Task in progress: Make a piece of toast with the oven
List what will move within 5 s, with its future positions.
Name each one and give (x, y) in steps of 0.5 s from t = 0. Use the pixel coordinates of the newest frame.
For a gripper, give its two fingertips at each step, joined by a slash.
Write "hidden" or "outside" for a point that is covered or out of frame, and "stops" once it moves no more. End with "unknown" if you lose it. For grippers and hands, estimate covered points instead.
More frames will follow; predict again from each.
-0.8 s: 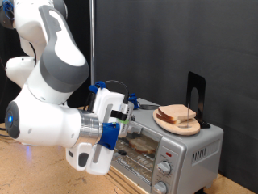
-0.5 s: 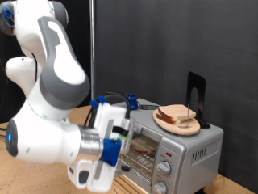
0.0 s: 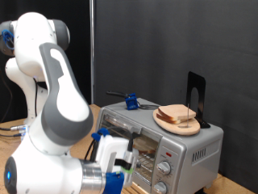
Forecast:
gripper: outside/(138, 167) outside/(131, 187) outside/(131, 192) outside/(140, 189) outside/(150, 187) outside/(156, 181) outside/(154, 179) outside/(156, 183) outside/(155, 192) outside outside

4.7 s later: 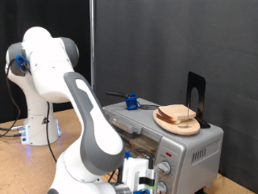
gripper: outside outside outside outside/(152, 181) outside/(154, 177) outside/(158, 173) outside/(158, 173) outside/(158, 180) (157, 191)/(157, 187) stops

